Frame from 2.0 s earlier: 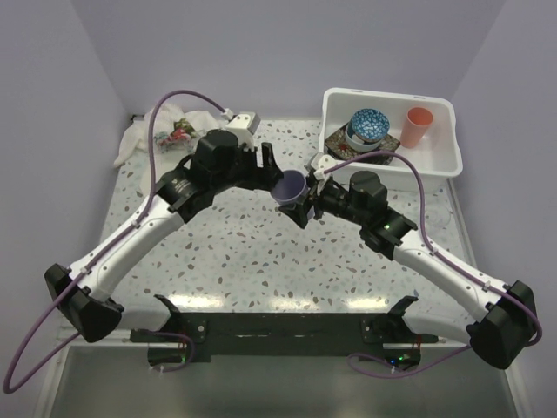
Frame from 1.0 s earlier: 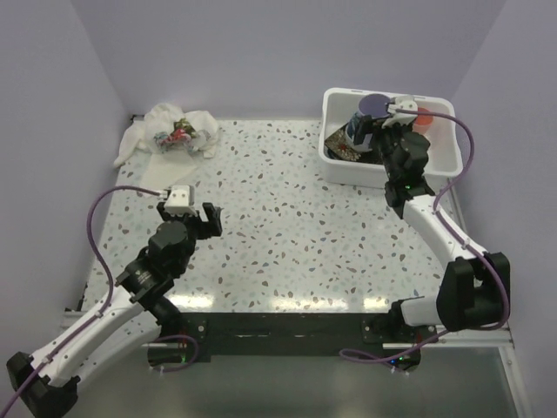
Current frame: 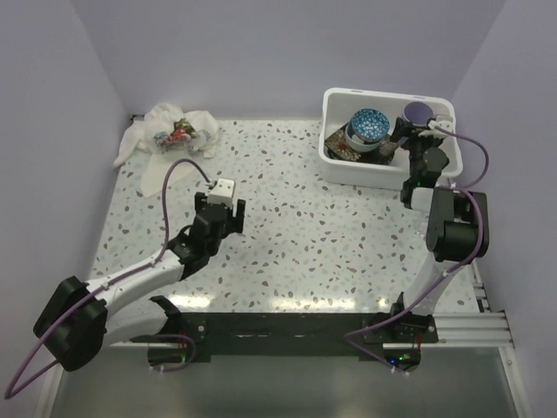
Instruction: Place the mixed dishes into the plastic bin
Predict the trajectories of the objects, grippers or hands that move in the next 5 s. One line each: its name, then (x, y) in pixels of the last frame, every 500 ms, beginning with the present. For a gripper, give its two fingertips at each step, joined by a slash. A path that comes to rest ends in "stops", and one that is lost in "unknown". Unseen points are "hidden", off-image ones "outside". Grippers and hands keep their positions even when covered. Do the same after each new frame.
purple cup: (416, 118) (423, 119) (419, 117) (406, 108) (398, 98) (398, 96) (394, 95) (390, 96) (393, 92) (400, 85) (410, 87)
robot's left gripper: (213, 205)/(238, 209) (215, 207)/(241, 212) (217, 209)/(242, 215) (218, 207)/(243, 213) (219, 203)/(244, 209) (219, 203)/(244, 209) (220, 205)/(245, 211) (221, 209)/(246, 215) (224, 201)/(249, 207) (224, 200)/(249, 205) (229, 186)/(255, 191)
robot's right gripper: (400, 118)/(426, 121) (415, 113)/(440, 117) (407, 114)/(429, 116) (386, 116)/(409, 114) (394, 91)/(423, 89) (388, 99)/(416, 98) (383, 94)/(410, 91) (379, 98)/(404, 93) (381, 99)/(406, 95) (380, 103)/(406, 100) (392, 78)/(428, 79)

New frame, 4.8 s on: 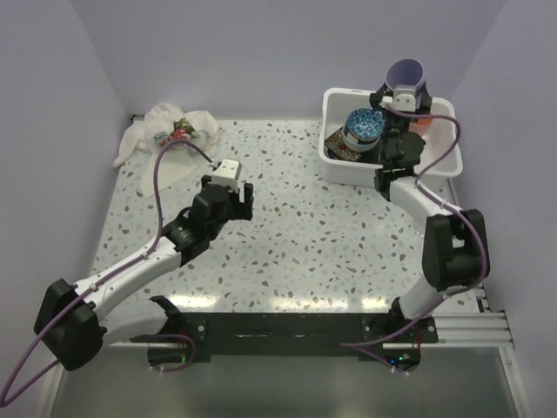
purple cup: (404, 82) (418, 94) (428, 108) (428, 127) (427, 138) (425, 138) (421, 145) (418, 149) stops
robot's left gripper: (226, 192)/(252, 198) (230, 184)/(256, 191) (229, 193)/(255, 202) (237, 198)/(263, 211) (235, 198)/(261, 211) stops
robot's right gripper: (389, 80)/(423, 81) (394, 99)/(427, 101) (415, 108)/(444, 117) (417, 126)/(442, 137) (420, 129)/(442, 140) (416, 128)/(439, 139) (414, 130)/(438, 142) (413, 135)/(438, 146) (410, 140)/(435, 151) stops

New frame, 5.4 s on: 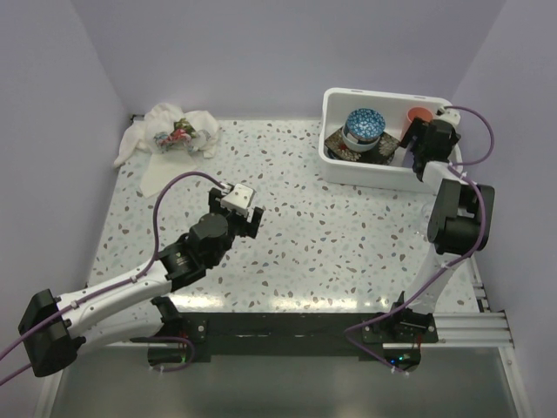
purple cup: (415, 154) (414, 154) (412, 155) (410, 154) (408, 153) (401, 139) (373, 129) (344, 163) (327, 176) (311, 185) (299, 186)
robot's left gripper: (233, 196)/(259, 208) (232, 195)/(259, 207) (232, 195)/(259, 207) (232, 195)/(258, 207) (232, 195)/(258, 207) (232, 195)/(259, 207) (240, 186)/(266, 197) (271, 143)/(295, 151) (301, 178)/(319, 185) (296, 178)/(303, 180) (285, 177)/(286, 177)
robot's right gripper: (409, 138)/(435, 148) (408, 142)/(434, 153) (405, 145)/(432, 154) (403, 147)/(430, 157) (405, 145)/(431, 154) (390, 123)/(418, 127) (359, 115)/(392, 102) (332, 179)/(354, 157) (314, 194)/(333, 167) (301, 203)/(319, 175) (301, 194)/(326, 172)

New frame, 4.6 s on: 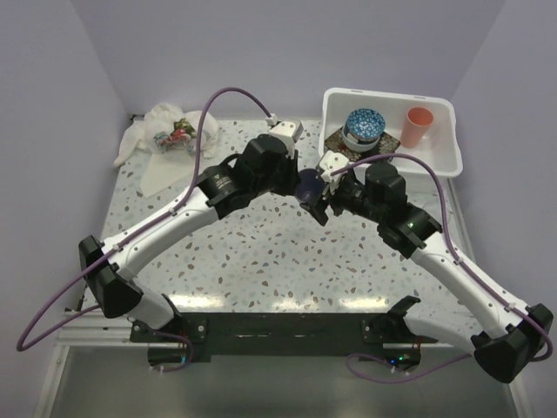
purple cup: (309, 186) (297, 186) (295, 188) (300, 189) (317, 178) (368, 137) (395, 120) (415, 110) (420, 116) (422, 119) (422, 131)
robot's left gripper: (297, 179)/(300, 180) (283, 177)/(284, 177) (280, 179)/(281, 180) (285, 180)/(286, 181) (272, 174)/(292, 180) (211, 178)/(242, 182) (208, 185)/(238, 190) (209, 185)/(239, 190) (212, 186)/(241, 192) stops
robot's right gripper: (301, 203)/(319, 176) (303, 190)/(330, 171) (305, 180)/(334, 180) (305, 182)/(321, 183) (317, 186)/(318, 186) (385, 137)/(386, 137) (421, 118)/(421, 118) (433, 115)/(433, 116) (430, 124)/(431, 125) (433, 126)/(434, 127) (433, 121)/(436, 125)

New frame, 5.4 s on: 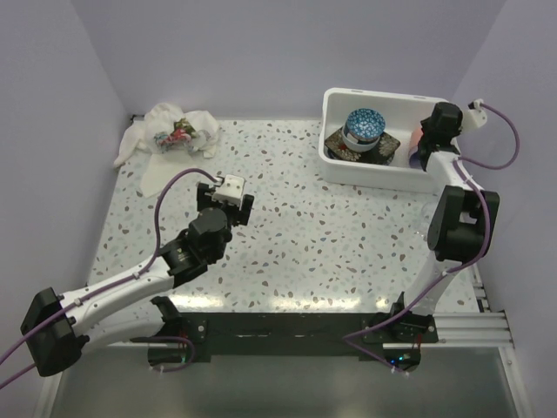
purple cup: (420, 155) (421, 159) (414, 161) (405, 161) (404, 160) (404, 159) (406, 158) (410, 158) (413, 159) (416, 156) (419, 151)
orange cup: (420, 140) (420, 147) (415, 144) (409, 144) (408, 143) (407, 140) (406, 137) (407, 137) (410, 137) (412, 136) (415, 134)
robot's right gripper: (435, 118)/(439, 126) (422, 129)/(436, 146) (411, 139)/(432, 157) (406, 139)/(422, 161) (409, 138)/(419, 162) (411, 135)/(419, 159) (413, 114)/(423, 138) (412, 128)/(423, 153) (408, 132)/(419, 157) (405, 137)/(414, 162) (411, 121)/(422, 142)

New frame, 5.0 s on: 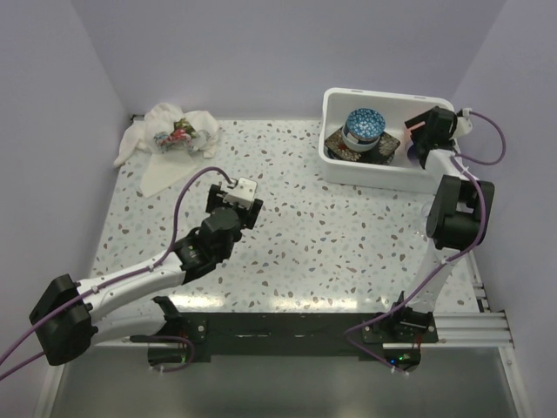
purple cup: (419, 151) (420, 136) hidden hidden hidden hidden hidden (428, 127) (432, 130) (421, 149) (421, 156)
orange cup: (415, 134) (415, 131) hidden hidden hidden hidden hidden hidden hidden (419, 158) (419, 162)
robot's right gripper: (411, 122)/(422, 142) (409, 108)/(422, 122) (399, 111)/(418, 126) (400, 99)/(422, 112) (392, 95)/(417, 106) (398, 98)/(422, 110) (403, 113)/(415, 119) (417, 119)/(419, 119) (419, 124)/(421, 124) (415, 145)/(416, 145) (409, 154)/(415, 155)

